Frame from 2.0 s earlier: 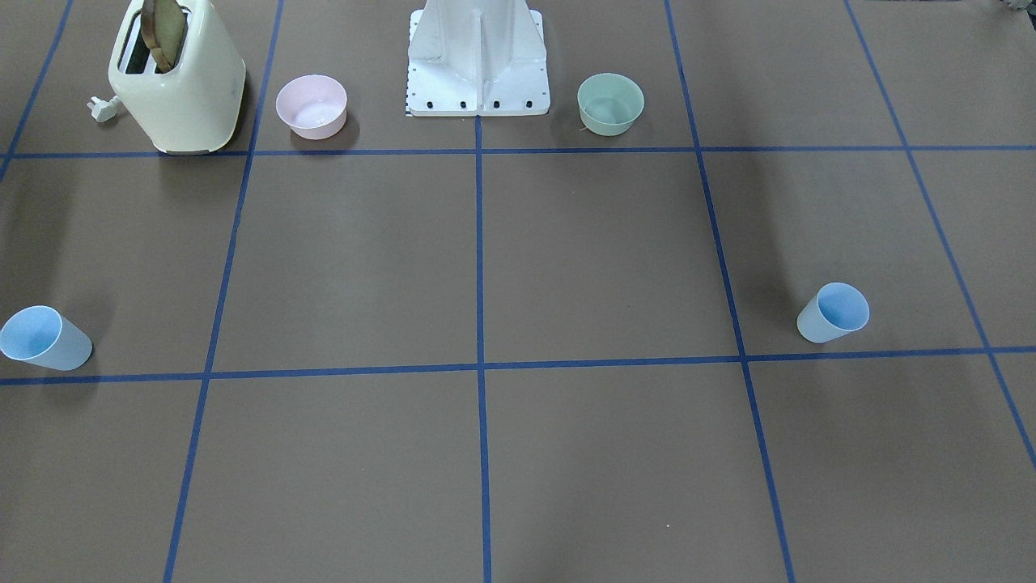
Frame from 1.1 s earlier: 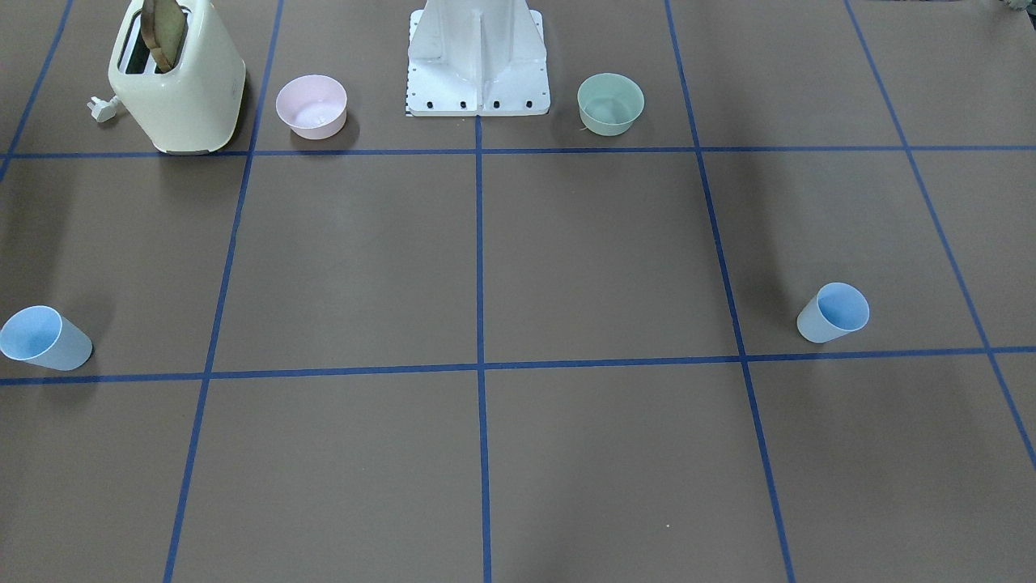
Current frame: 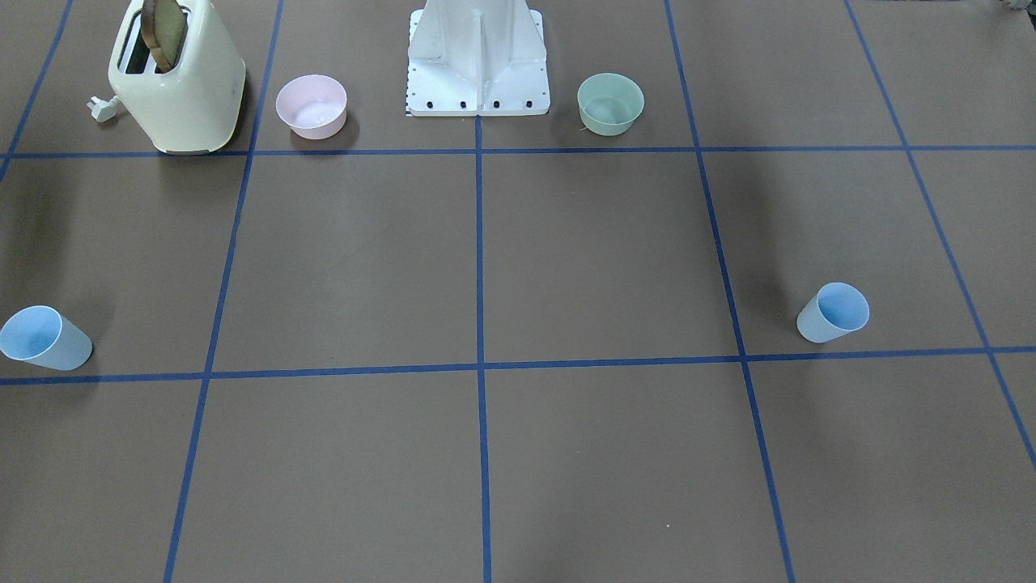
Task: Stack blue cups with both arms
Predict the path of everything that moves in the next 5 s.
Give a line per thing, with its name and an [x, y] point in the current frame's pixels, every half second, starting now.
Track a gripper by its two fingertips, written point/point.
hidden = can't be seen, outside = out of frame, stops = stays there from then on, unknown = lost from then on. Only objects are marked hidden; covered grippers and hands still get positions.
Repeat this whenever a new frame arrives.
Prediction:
light blue cup: [832, 313] [832, 313] [829, 311] [803, 301] [777, 291] [729, 279] [585, 257] [483, 241] [476, 238] stops
robot's left gripper: outside [1034, 312]/[967, 296] [923, 318]/[864, 310] [869, 319]/[834, 313] [836, 307]/[834, 307] [741, 283]/[739, 282] [564, 247]/[563, 247] [498, 238]/[497, 238] [490, 235]/[489, 235] [496, 240]/[494, 240] [519, 245]/[489, 241]

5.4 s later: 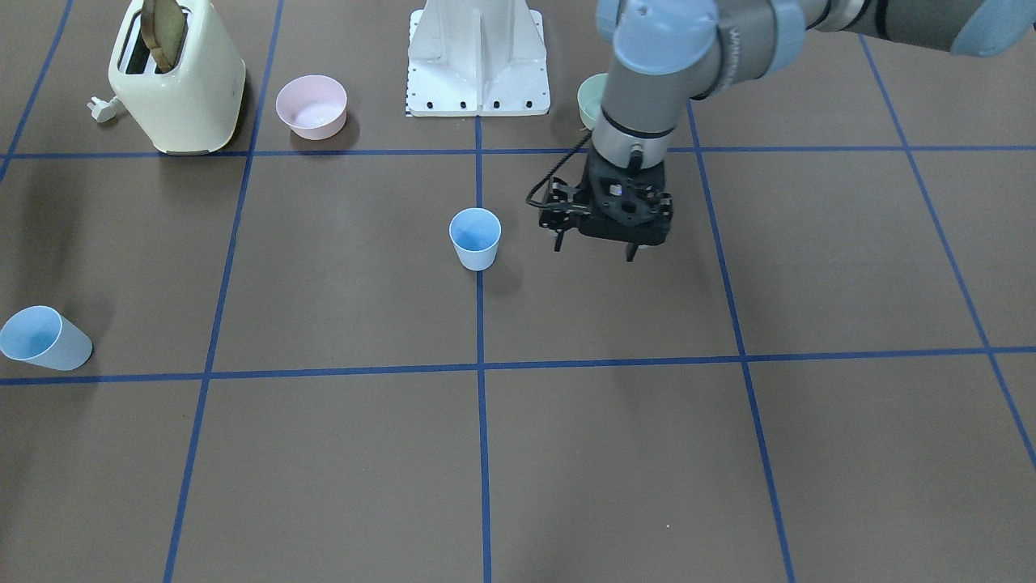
light blue cup: [45, 338] [45, 338] [45, 338] [45, 338] [44, 339] [41, 340] [57, 345] [126, 332] [309, 281] [403, 242] [461, 210]
robot's left gripper: [622, 257]/[557, 247] [876, 299]/[800, 278] outside outside outside outside outside outside outside stops
robot's right gripper: outside outside [5, 309]/outside [38, 326]/outside [31, 333]/outside [14, 348]/outside [14, 353]/[11, 354] [64, 346]/[62, 347] [276, 281]/[274, 281] [417, 222]/[414, 222] [442, 199]/[440, 199]

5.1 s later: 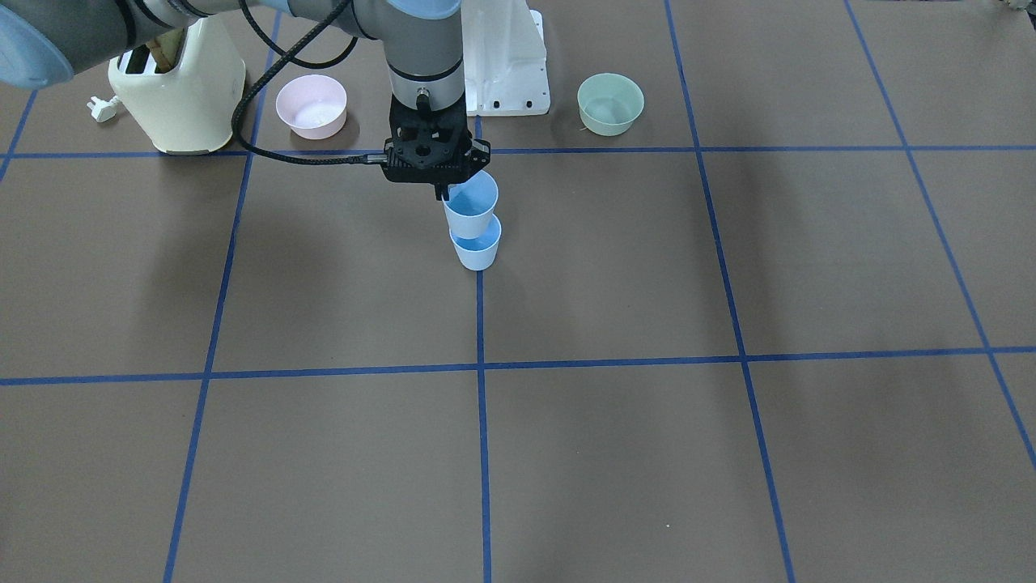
light blue cup: [471, 204] [473, 214] [475, 223] stops
robot's right gripper: [445, 198]/[442, 198] [451, 206]/[449, 206] [449, 214]/[447, 214] [456, 228]/[448, 228] [473, 229]/[427, 231] [387, 283]/[315, 290] [57, 369]/outside outside outside stops

